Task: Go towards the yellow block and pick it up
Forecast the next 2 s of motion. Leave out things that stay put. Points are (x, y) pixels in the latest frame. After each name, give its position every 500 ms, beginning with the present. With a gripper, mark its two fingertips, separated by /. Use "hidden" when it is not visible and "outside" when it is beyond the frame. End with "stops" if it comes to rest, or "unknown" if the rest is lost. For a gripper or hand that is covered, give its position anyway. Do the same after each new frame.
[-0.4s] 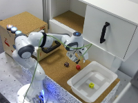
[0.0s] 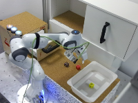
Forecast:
gripper: (83, 60)/(78, 55) (83, 63)/(78, 59) (86, 67)/(79, 64) (87, 76)/(80, 72) (90, 82)/(82, 77)

